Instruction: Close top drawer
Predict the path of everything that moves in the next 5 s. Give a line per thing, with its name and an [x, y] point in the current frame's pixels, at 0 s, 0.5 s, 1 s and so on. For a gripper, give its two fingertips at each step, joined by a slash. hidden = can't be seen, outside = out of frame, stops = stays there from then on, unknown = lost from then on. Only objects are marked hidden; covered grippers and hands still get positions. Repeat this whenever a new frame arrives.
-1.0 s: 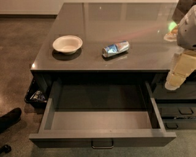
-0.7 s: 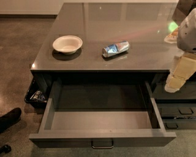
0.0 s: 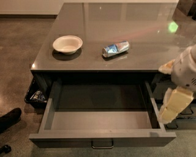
gray drawer with metal handle: [102, 112] [102, 112] [102, 112] [102, 112] [102, 112] [102, 112] [102, 112] [102, 112] [102, 112] [102, 107] [102, 105]
robot gripper: [159, 70]/[161, 121] [155, 81]/[158, 131] [155, 84]/[158, 134] [143, 101]/[148, 143] [131, 118]/[138, 151] [123, 129]/[132, 156] [123, 136]/[133, 156] [123, 143]/[133, 156] [123, 146]/[132, 156] [122, 141]/[129, 156] [121, 137]/[128, 156]

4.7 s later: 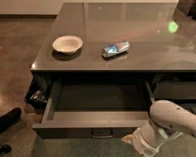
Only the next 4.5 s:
gray drawer with metal handle: [102, 106] [102, 104] [102, 103] [102, 101] [101, 94] [101, 92] [101, 89] [101, 84] [101, 80] [101, 79]
robot gripper: [122, 140]/[128, 156] [121, 136]/[127, 156] [121, 132]/[126, 156] [119, 127]/[124, 156] [116, 116]/[119, 155] [114, 113]/[118, 152] [113, 109]/[116, 146] [113, 101]/[114, 136] [115, 96]/[115, 128] [116, 94]/[115, 126]

